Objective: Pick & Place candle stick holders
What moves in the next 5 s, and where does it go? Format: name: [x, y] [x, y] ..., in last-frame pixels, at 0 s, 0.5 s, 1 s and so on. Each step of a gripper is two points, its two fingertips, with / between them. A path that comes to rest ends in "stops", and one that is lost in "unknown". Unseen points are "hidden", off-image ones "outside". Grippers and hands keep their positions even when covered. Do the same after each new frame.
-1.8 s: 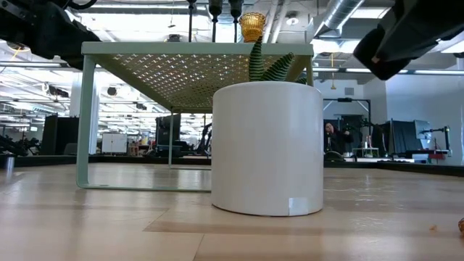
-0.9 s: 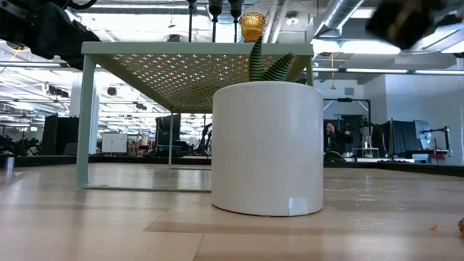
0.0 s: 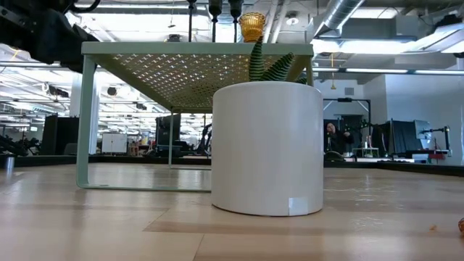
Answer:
amber glass candlestick holder: [463, 225] [463, 225] [463, 225] [463, 225] [461, 220] [458, 207] [455, 194] [460, 103] [432, 39] [355, 18] [275, 1]
robot's left gripper: [112, 58]/[111, 58] [110, 81]/[110, 81] [111, 80]/[110, 80] [112, 78]/[111, 78] [112, 78]/[111, 78] [112, 78]/[111, 78] [112, 78]/[111, 78] [112, 78]/[111, 78] [113, 71]/[112, 71] [111, 13]/[110, 13] outside
robot's right gripper: outside outside outside outside outside outside/[442, 113] outside/[434, 156] outside/[461, 96] outside outside outside

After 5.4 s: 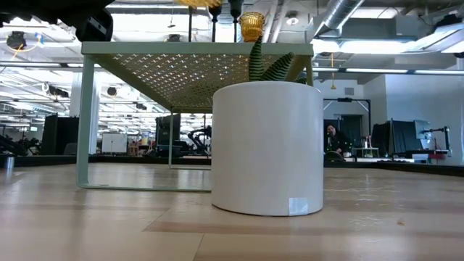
amber glass candlestick holder: [199, 1] [164, 7] [175, 12] [187, 17] [182, 15] [182, 15] [181, 17] [181, 17] [181, 17] [181, 17] [180, 21]
robot's right gripper: outside outside [173, 6]/[182, 18] outside/[185, 21] outside/[180, 15] [165, 0]/[182, 22] outside/[185, 17] outside outside outside outside

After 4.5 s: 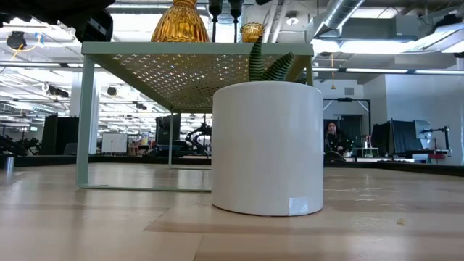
amber glass candlestick holder: [181, 17] [180, 21] [180, 33] [181, 39] [181, 39] [182, 40] [182, 42] stops
robot's left gripper: outside outside outside outside outside [187, 9]/[187, 9] [193, 23]/[194, 23] [180, 15]/[180, 14] outside outside outside
robot's right gripper: outside outside [176, 16]/[176, 16] outside outside [311, 7]/[311, 7] [310, 5]/[310, 5] [317, 19]/[317, 19] [312, 50]/[312, 50] [321, 67]/[321, 67] [295, 68]/[295, 68]

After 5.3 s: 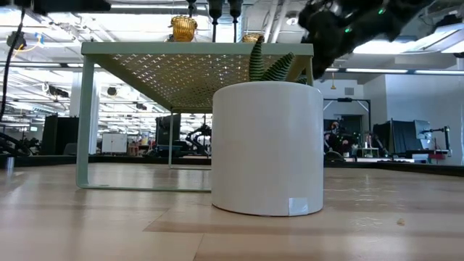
amber glass candlestick holder: [252, 54] [252, 54] [252, 53] [251, 51] [250, 50] [248, 53] [247, 54] [247, 54] [248, 53] [250, 49] [252, 44]
robot's left gripper: [109, 9]/[109, 9] [104, 27]/[104, 27] stops
robot's right gripper: [276, 73]/[276, 73] [256, 69]/[256, 69] [253, 62]/[253, 62] [257, 55]/[257, 55] [262, 52]/[262, 52] [259, 63]/[259, 63] [255, 63]/[255, 63] [240, 75]/[240, 75] [238, 63]/[238, 63] [242, 54]/[242, 54] [245, 52]/[245, 52]

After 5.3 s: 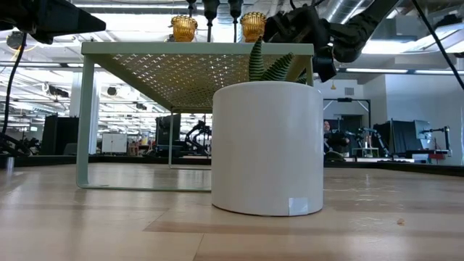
robot's left gripper: [104, 26]/[104, 26] [101, 16]/[101, 16] outside outside outside outside [86, 3]/[86, 3] [144, 24]/[144, 24] [170, 49]/[170, 49] [183, 60]/[183, 60] [197, 54]/[197, 54]
robot's right gripper: [239, 59]/[239, 59] [251, 52]/[251, 52] [283, 34]/[283, 34] [282, 22]/[282, 22] [275, 31]/[275, 31] [278, 22]/[278, 22] [275, 13]/[275, 13] stops

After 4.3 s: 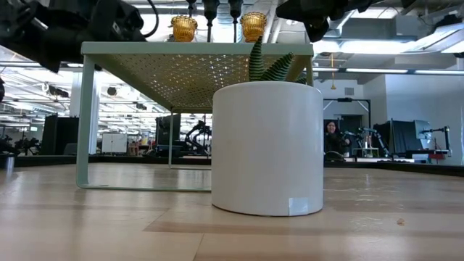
robot's left gripper: [179, 61]/[179, 61] [193, 51]/[192, 51] [196, 52]/[195, 51] [193, 49]/[193, 49] [191, 52]/[191, 52] [169, 42]/[169, 42] [158, 46]/[158, 46] [158, 55]/[158, 55] stops
robot's right gripper: [277, 13]/[277, 13] [277, 13]/[277, 13] [277, 13]/[277, 13] [278, 14]/[278, 14] [277, 19]/[277, 19] [272, 30]/[272, 30] [255, 40]/[255, 41] [254, 33]/[254, 41] [237, 47]/[238, 53] [228, 39]/[229, 42] [230, 44]/[230, 44]

